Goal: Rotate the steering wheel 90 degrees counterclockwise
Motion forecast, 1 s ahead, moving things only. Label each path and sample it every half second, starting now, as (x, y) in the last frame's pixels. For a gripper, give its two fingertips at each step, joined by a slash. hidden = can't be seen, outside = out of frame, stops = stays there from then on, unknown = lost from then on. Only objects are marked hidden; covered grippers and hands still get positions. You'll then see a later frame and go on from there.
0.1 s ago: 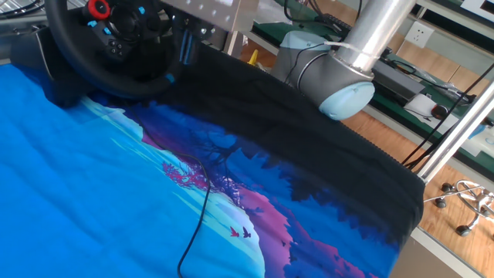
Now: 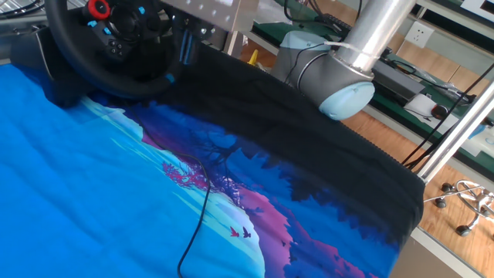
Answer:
robot gripper: (181, 63)/(188, 65) (168, 73)/(174, 75) (155, 83)/(161, 85)

